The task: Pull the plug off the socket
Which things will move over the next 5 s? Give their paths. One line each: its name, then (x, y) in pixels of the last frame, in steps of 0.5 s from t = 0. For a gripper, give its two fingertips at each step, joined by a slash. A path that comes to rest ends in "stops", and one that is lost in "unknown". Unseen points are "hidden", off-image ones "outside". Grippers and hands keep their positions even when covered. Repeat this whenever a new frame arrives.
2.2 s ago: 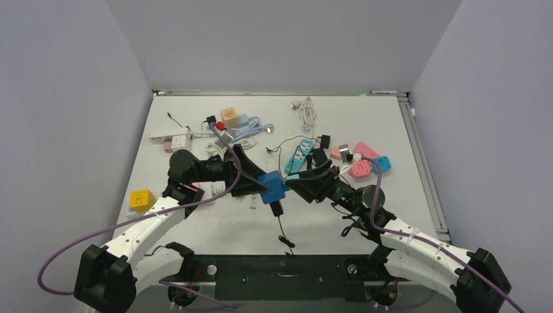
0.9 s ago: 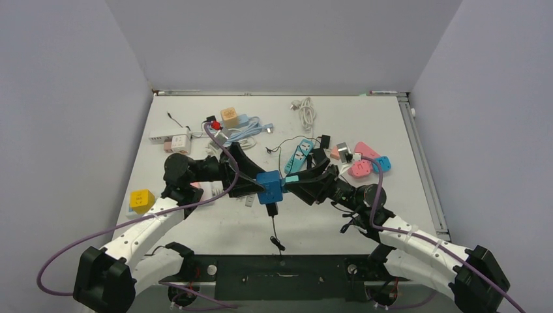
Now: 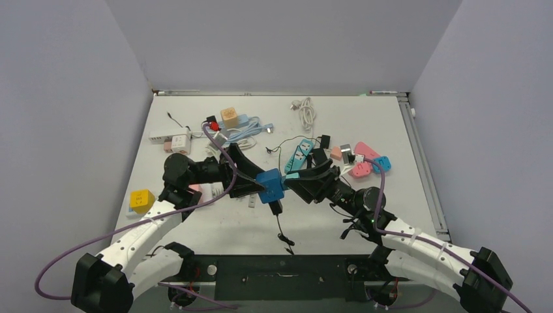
black adapter plug with cord: (276, 208) (281, 207) (287, 207) (286, 209) (284, 212) (282, 207) (281, 204) (282, 207) (283, 210) stops
robot's left gripper: (268, 177)/(266, 187) (268, 181)/(266, 191) (269, 187)/(266, 197) (269, 189)/(266, 200) (269, 189)/(266, 200) (268, 182)/(267, 191) (268, 179)/(267, 188) (271, 183)/(269, 192) (271, 185)/(269, 193) (272, 188)/(270, 197) (270, 192)/(268, 201)
robot's right gripper: (285, 179)/(286, 174) (278, 175)/(280, 168) (277, 182)/(280, 174) (278, 188)/(281, 180) (279, 189)/(282, 181) (283, 196)/(291, 178) (295, 193)/(296, 177) (294, 190)/(294, 175) (293, 187)/(294, 180) (293, 188)/(293, 182) (288, 190)/(289, 183)

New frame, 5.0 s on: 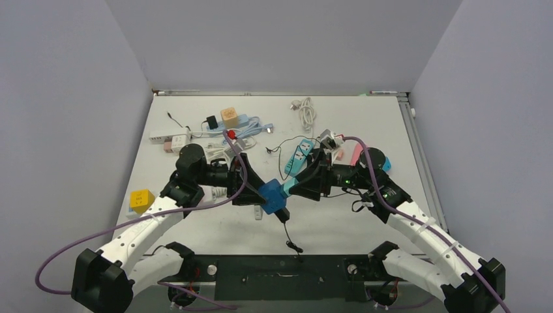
black adapter plug with cord: (283, 214) (275, 213) (274, 213) (274, 214) (274, 213) (272, 211) (269, 211) stops
robot's left gripper: (270, 191)/(268, 200) (267, 185)/(266, 194) (267, 183)/(266, 191) (268, 183)/(267, 192) (271, 191)/(269, 200) (266, 182)/(266, 190) (264, 180)/(263, 187) (263, 179)/(263, 186) (264, 181)/(263, 190) (266, 188)/(265, 196) (263, 181)/(263, 189)

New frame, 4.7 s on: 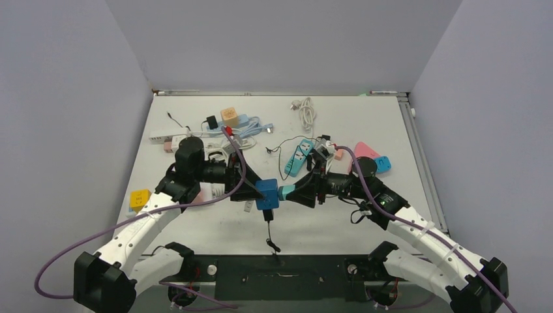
blue cube socket: (267, 194) (266, 190) (261, 179) (255, 165) (247, 161) (240, 160) (241, 160) (241, 160) (242, 161) (243, 161) (249, 160)
small teal plug: (287, 191) (288, 189) (287, 192) (291, 190) (303, 174) hidden hidden hidden hidden hidden hidden
black adapter plug with cord: (268, 214) (267, 211) (264, 199) (259, 184) (251, 179) (243, 177) (244, 178) (245, 178) (245, 179) (246, 179) (253, 178)
robot's left gripper: (265, 186)/(265, 195) (262, 180)/(263, 188) (253, 163)/(256, 170) (251, 159)/(255, 165) (236, 155)/(245, 158) (231, 156)/(241, 159) (231, 157)/(242, 159) stops
robot's right gripper: (286, 196)/(288, 190) (287, 192)/(289, 187) (288, 195)/(290, 191) (288, 197)/(290, 193) (306, 167)/(314, 165) (321, 176)/(330, 176) (330, 172)/(339, 174) (327, 176)/(336, 177) (321, 173)/(330, 175) (318, 173)/(329, 176) (316, 169)/(336, 172)

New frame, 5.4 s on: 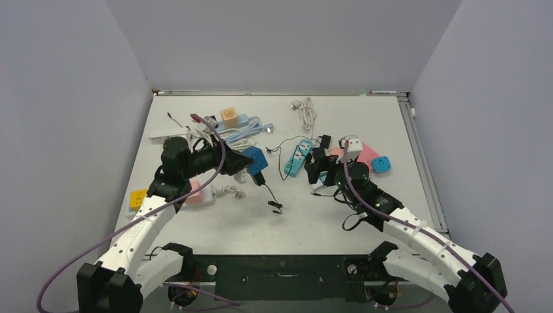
robot's right gripper: (306, 166)/(327, 163) (269, 197)/(289, 185) (248, 190)/(267, 180) (250, 190)/(265, 182) (251, 188)/(262, 182) stops

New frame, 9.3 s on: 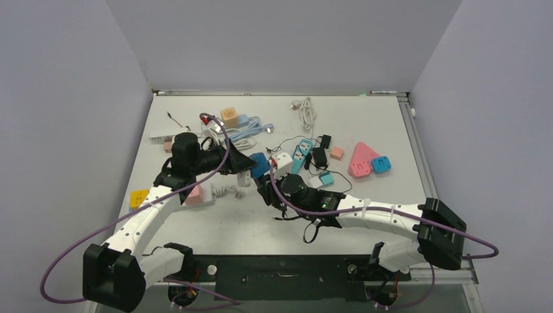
robot's right gripper: (260, 187)/(265, 184) (260, 188)/(265, 185) (260, 193)/(265, 189) (260, 196)/(265, 192) (262, 193)/(267, 190) (262, 190)/(267, 187) (261, 192)/(266, 188) (260, 197)/(265, 193) (261, 198)/(266, 194) (269, 191)/(274, 188) (275, 188)/(276, 188)

